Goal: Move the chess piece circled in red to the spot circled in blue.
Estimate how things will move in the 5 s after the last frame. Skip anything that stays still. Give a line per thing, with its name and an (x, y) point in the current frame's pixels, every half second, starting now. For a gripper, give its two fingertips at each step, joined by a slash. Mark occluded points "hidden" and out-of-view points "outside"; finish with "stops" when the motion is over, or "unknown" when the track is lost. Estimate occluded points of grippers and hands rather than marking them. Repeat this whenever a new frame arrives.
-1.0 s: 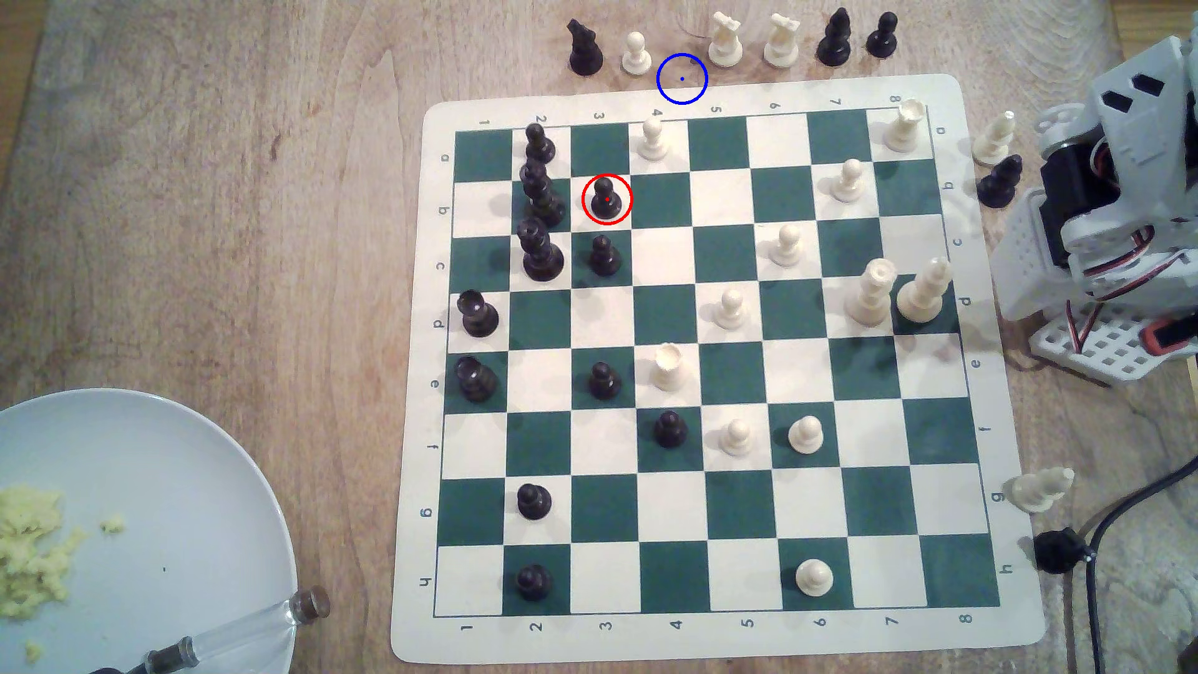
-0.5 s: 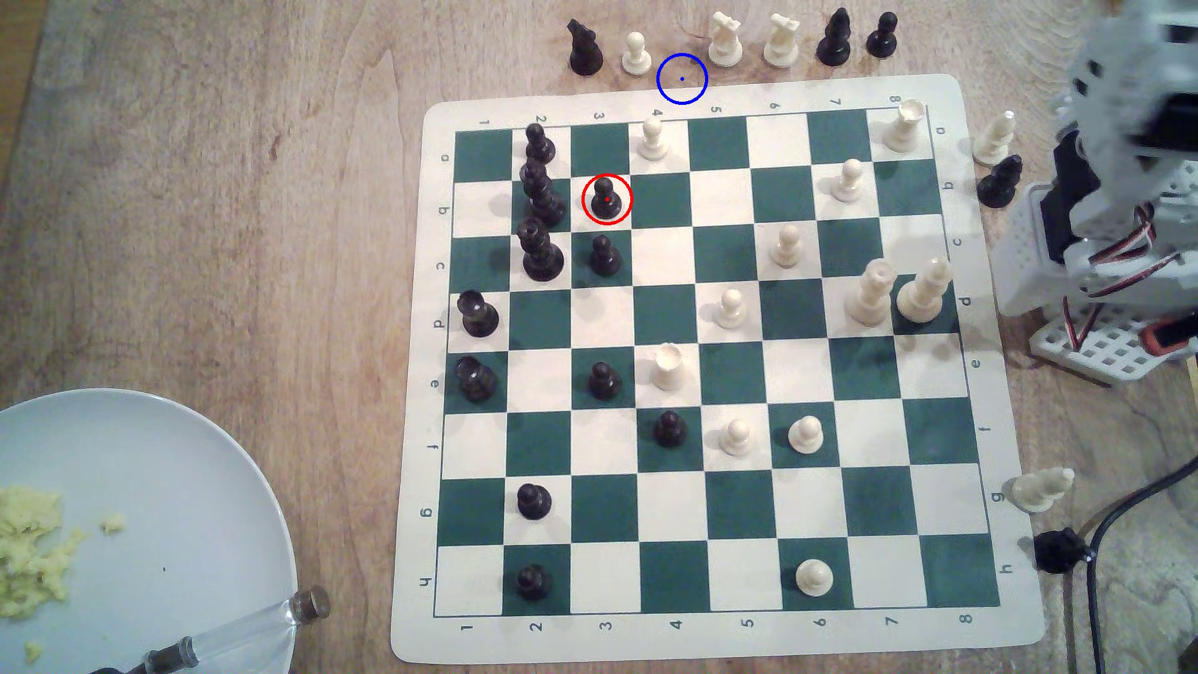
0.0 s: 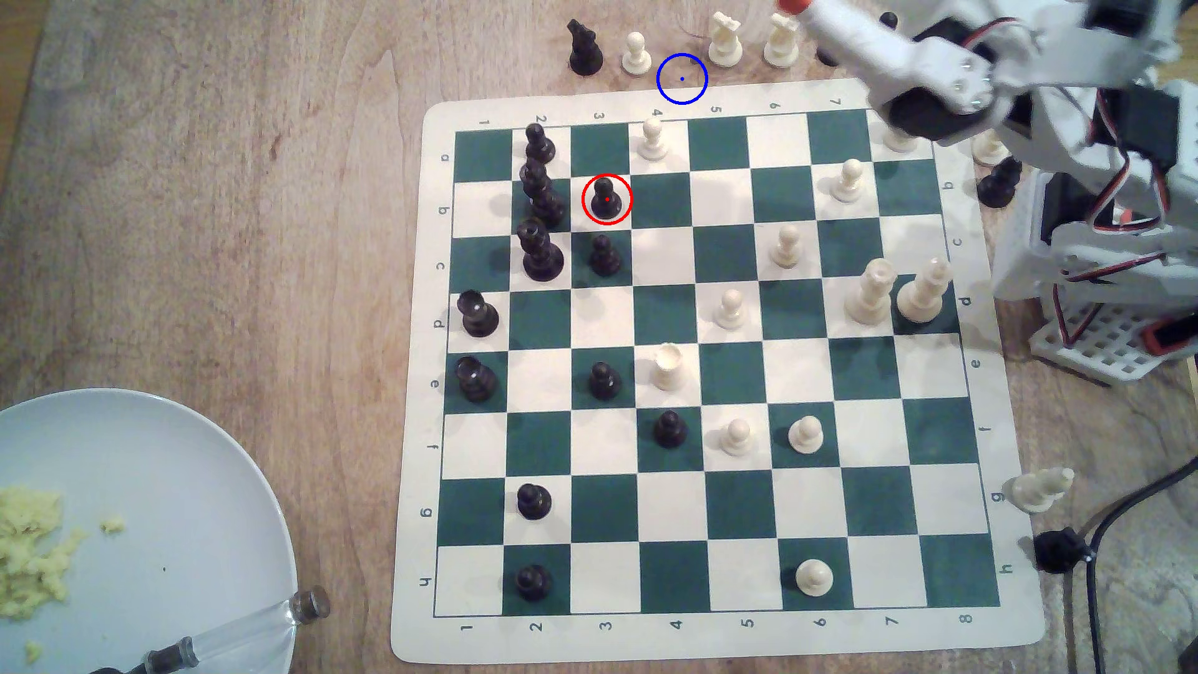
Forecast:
black pawn: (606, 197) (606, 197) (606, 197) (606, 197) (606, 197) (606, 197) (606, 197) (606, 197) (606, 197) (606, 197) (605, 164)
gripper: outside (702, 128)/(702, 128) (644, 151)/(643, 155) (622, 172)/(617, 192) (604, 179)/(597, 205) (600, 189)/(593, 215) (604, 189)/(597, 216) (595, 190)/(588, 215) (591, 188)/(585, 210) (592, 188)/(589, 198) (585, 162)/(582, 172)

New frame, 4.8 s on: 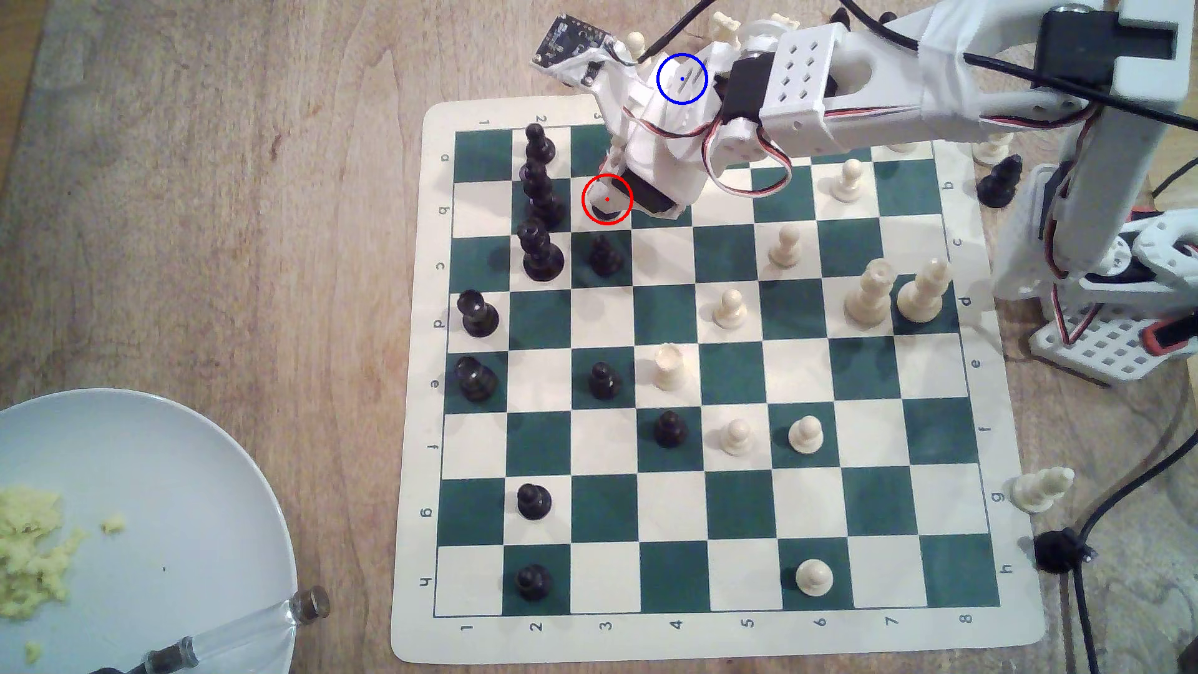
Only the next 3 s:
black pawn: (606, 197) (603, 116) (674, 66) (680, 73) stops
gripper: (591, 192)/(588, 202) (590, 100)/(587, 110) (661, 48)/(657, 58) (671, 54)/(666, 63) (670, 76)/(665, 84) stops

